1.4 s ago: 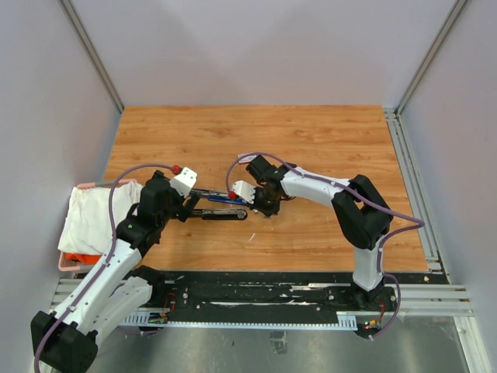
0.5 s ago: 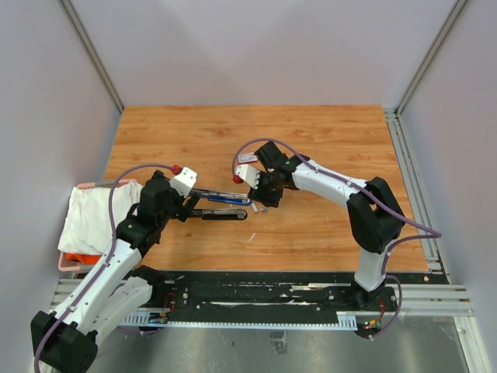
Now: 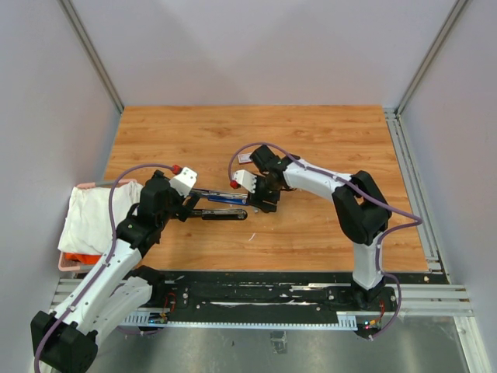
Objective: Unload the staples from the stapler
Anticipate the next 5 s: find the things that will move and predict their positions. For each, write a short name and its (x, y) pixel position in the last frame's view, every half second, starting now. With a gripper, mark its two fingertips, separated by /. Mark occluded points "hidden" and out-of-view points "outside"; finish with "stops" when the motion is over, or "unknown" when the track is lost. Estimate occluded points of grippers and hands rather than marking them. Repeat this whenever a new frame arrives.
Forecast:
robot's right gripper: (265, 212)/(266, 197) (263, 213)/(264, 200) (263, 210)/(264, 205) (263, 209)/(263, 205) (263, 208)/(264, 204) (265, 195)/(266, 191) (270, 174)/(270, 170) (271, 175)/(272, 171) (271, 172)/(272, 169) (274, 168)/(275, 162) (275, 168)/(278, 160)

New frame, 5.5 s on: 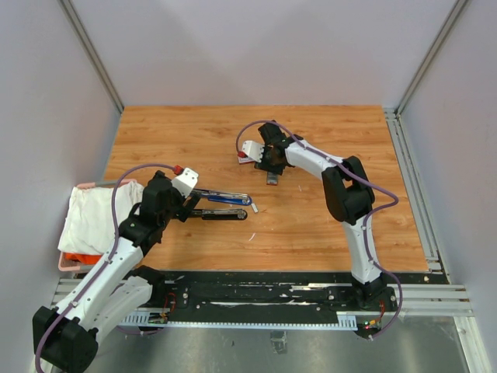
robot's right gripper: (275, 171)/(277, 163) (275, 173)/(276, 164) (284, 184)/(289, 175) (287, 178)/(292, 170) (285, 182)/(290, 174) (285, 180)/(290, 172) (283, 176)/(288, 168) (282, 172)/(293, 158) (257, 203)/(265, 191) (250, 210)/(258, 202) (250, 212)/(257, 205)

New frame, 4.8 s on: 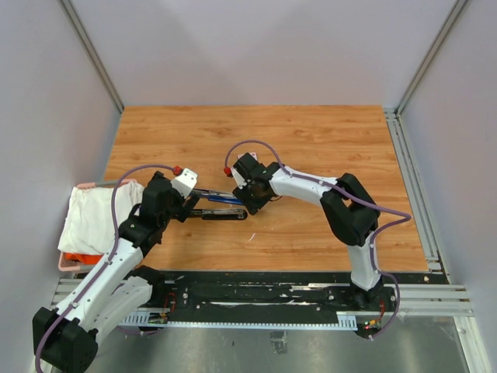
robot's right gripper: (251, 213)/(258, 206) (251, 211)/(257, 205) (253, 209)/(255, 207) (256, 205)/(258, 203) (271, 181)/(273, 179) (283, 172)/(285, 171) (283, 176)/(286, 174) stops

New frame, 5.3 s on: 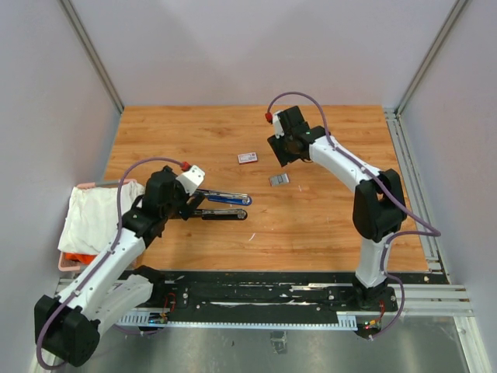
red and white staple box: (247, 158) (247, 158) (247, 158) (247, 158) (247, 158) hidden (256, 169) (257, 173) (260, 178) (263, 184) (265, 186)
robot's left gripper: (168, 183)/(190, 200) (200, 152)/(220, 169) (234, 126)/(252, 138) (245, 141)/(262, 149) (248, 153)/(263, 162) (246, 157)/(258, 169) (249, 162)/(258, 172) (255, 172)/(262, 181) (258, 182)/(263, 191) stops
robot's right gripper: (282, 161)/(293, 155) (293, 157)/(306, 150) (299, 160)/(312, 153) (300, 163)/(314, 157) (301, 169)/(314, 163) (301, 169)/(314, 162) (302, 166)/(315, 159) (302, 170)/(315, 163) (299, 180)/(312, 174) (296, 182)/(309, 177) (289, 179)/(301, 175)

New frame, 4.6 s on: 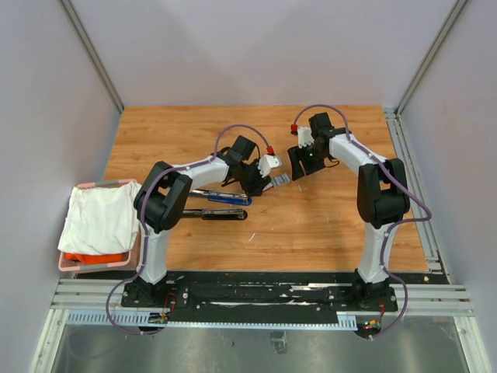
small inner tray of staples: (280, 180) (281, 180) (281, 180) (281, 180) (280, 182) (278, 183) (277, 183) (275, 184) (272, 186) hidden hidden
robot's right gripper: (294, 179)/(306, 174) (289, 179)/(300, 176) (284, 178)/(295, 175) (279, 176)/(290, 174) (277, 178)/(286, 177) (276, 178)/(285, 178) (275, 179)/(284, 179) (274, 179)/(282, 180) (270, 181)/(278, 181) (268, 183)/(276, 184) (267, 183)/(274, 185)

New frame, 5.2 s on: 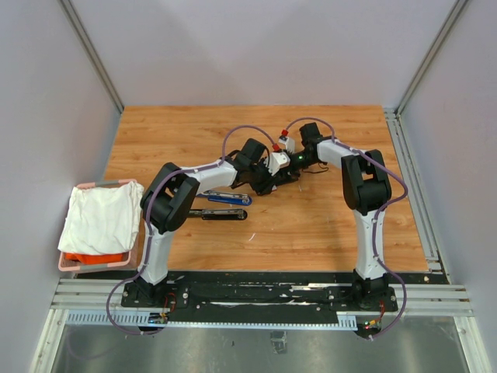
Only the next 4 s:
red and white staple box: (268, 187) (269, 188) hidden (269, 188) (269, 188) hidden (274, 179) (280, 168) (282, 167)
robot's left gripper: (266, 184)/(272, 193) (268, 184)/(273, 192) (270, 182)/(281, 200) (238, 145)/(254, 165) (175, 177)/(197, 194) (159, 181)/(185, 195) (157, 182)/(183, 196) (157, 182)/(183, 196) (162, 183)/(187, 197)
robot's right gripper: (267, 183)/(274, 185) (286, 181)/(296, 181) (311, 184)/(325, 181) (292, 193)/(299, 176) (269, 199)/(268, 180) (267, 197)/(266, 183) (278, 183)/(280, 172) (284, 174)/(287, 163) (293, 174)/(301, 156)

